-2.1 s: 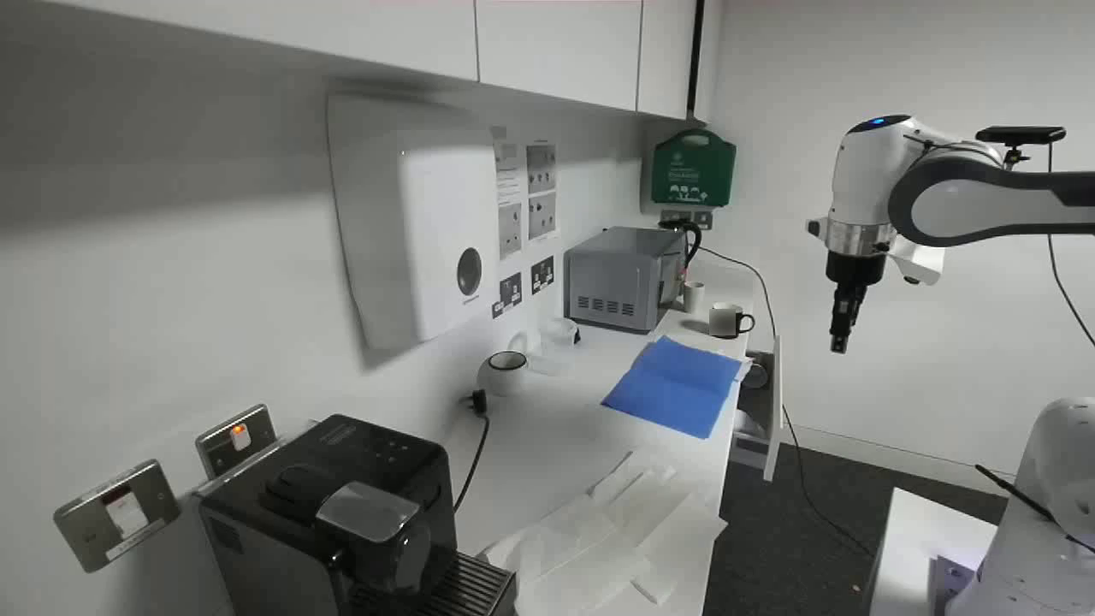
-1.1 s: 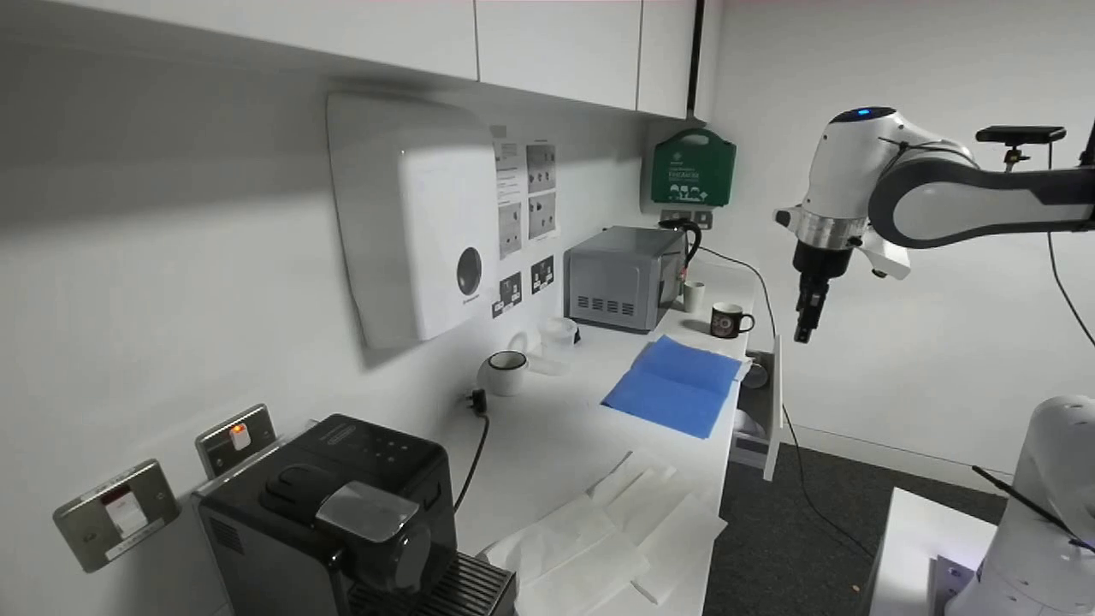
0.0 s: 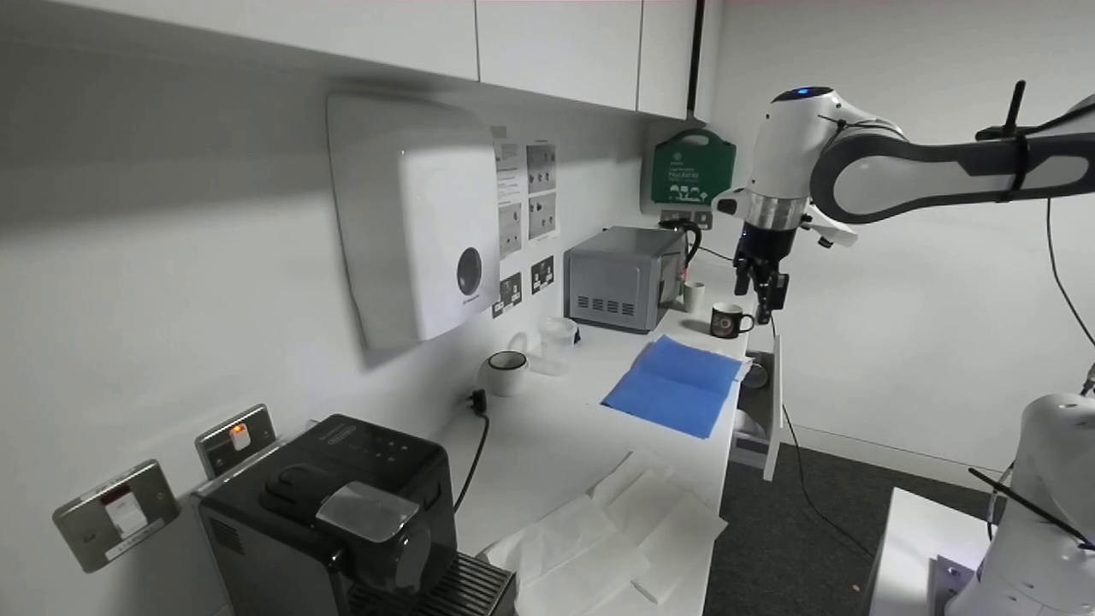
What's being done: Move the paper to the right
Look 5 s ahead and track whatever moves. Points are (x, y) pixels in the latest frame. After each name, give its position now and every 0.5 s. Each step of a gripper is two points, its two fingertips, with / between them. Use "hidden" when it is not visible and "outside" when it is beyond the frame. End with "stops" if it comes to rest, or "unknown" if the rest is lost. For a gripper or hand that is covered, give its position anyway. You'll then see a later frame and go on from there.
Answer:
gripper: (739, 294)/(758, 323) (725, 301)/(756, 331) (694, 320)/(734, 348) (679, 333)/(723, 359) (678, 338)/(721, 366) (662, 383)/(705, 414) (641, 434)/(684, 464) (639, 471)/(681, 500) (649, 493)/(696, 522) (670, 510)/(719, 537) (679, 515)/(729, 541)

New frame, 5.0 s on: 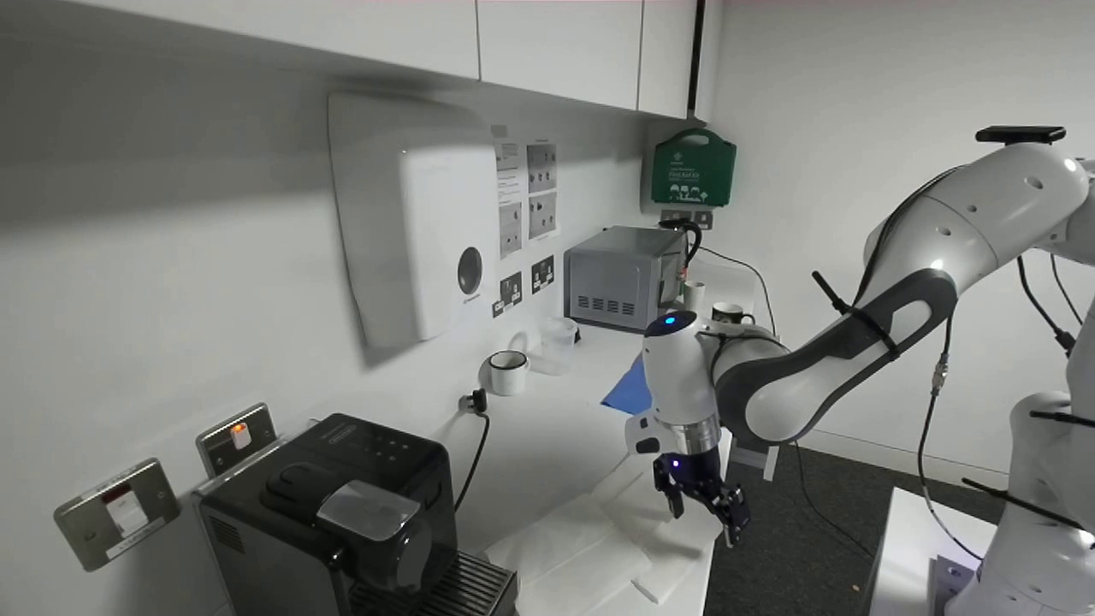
gripper: (679, 515)/(729, 541) (677, 502)/(725, 528) (674, 493)/(720, 518) (666, 485)/(712, 511) (663, 483)/(708, 510) (661, 482)/(706, 508) (660, 491)/(704, 516) (660, 503)/(702, 527) (667, 509)/(684, 519) (676, 515)/(676, 515) (674, 504)/(675, 505)

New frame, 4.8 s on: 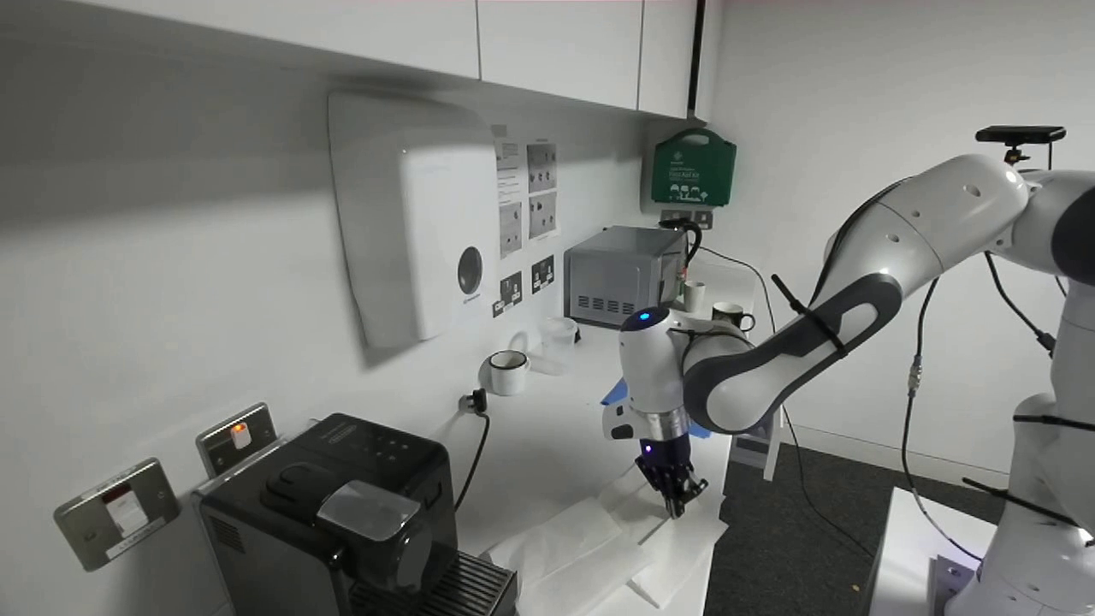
folded white paper towel: (676, 551) (672, 528) (689, 498) (703, 476) (710, 463) (706, 452) (701, 436) (696, 416) (684, 419) (684, 413) (683, 407)
gripper: (675, 513)/(675, 513) (682, 481)/(682, 482) (703, 450)/(703, 450) (716, 431)/(716, 432) (728, 425)/(728, 425) (726, 430)/(727, 430) (719, 404)/(720, 404) (724, 396)/(724, 396) (717, 407)/(717, 407) stops

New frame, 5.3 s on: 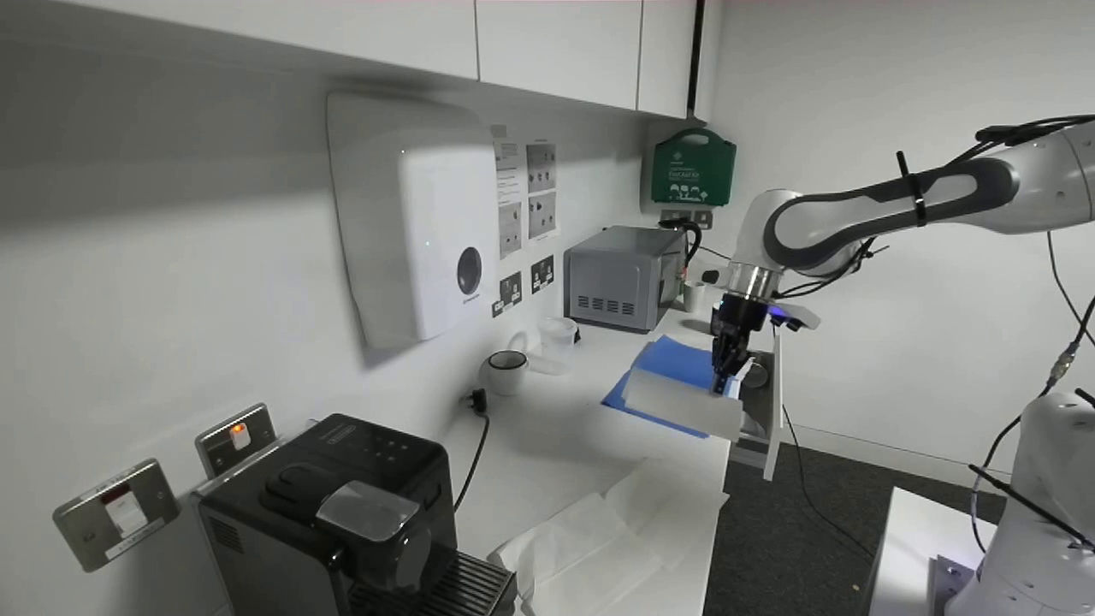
folded white paper towel: (683, 404) (679, 384) (671, 375) (668, 375) (665, 376) (662, 377) (660, 378) (661, 377) (664, 373) (665, 369) (660, 378)
gripper: (714, 396)/(714, 396) (714, 375)/(714, 375) (701, 372)/(701, 372) (696, 372)/(696, 372) (694, 372)/(695, 372) (689, 374)/(689, 374) (689, 374)/(690, 374) (689, 375)/(690, 375) (693, 369)/(693, 369) (694, 365)/(694, 365) (687, 379)/(687, 379)

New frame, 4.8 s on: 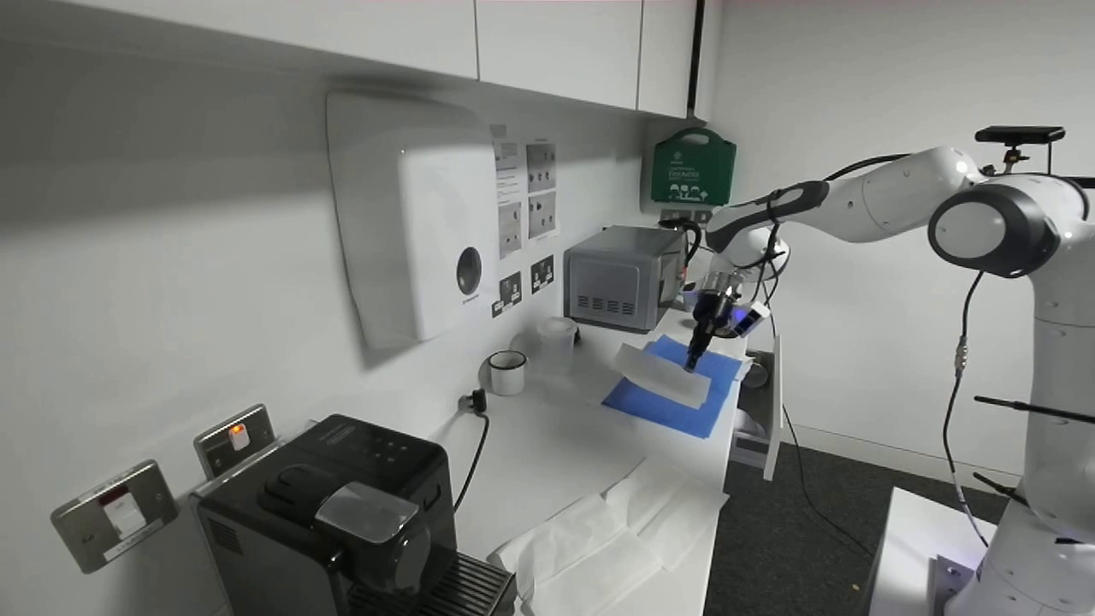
folded white paper towel: (662, 375) (657, 382) (651, 389) (647, 393) (648, 397) (648, 403) (649, 403) (650, 399) stops
gripper: (690, 373)/(690, 373) (684, 383)/(684, 383) (681, 385)/(681, 385) (677, 388)/(677, 388) (677, 393)/(677, 393) (678, 397)/(678, 397) (675, 398)/(675, 398) (675, 393)/(676, 393) stops

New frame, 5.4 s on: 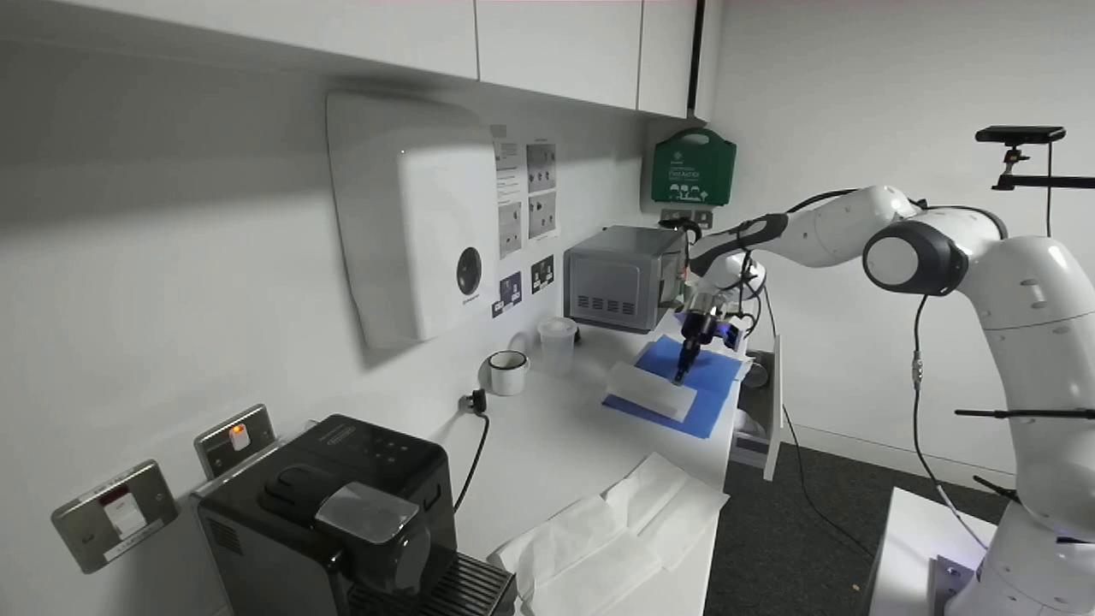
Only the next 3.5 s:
gripper: (678, 386)/(678, 386) (681, 385)/(681, 385) (680, 385)/(680, 385) (681, 387)/(678, 385) (683, 379)/(677, 374) (692, 351)/(686, 352) (723, 345)/(717, 356) (738, 346)/(733, 359)

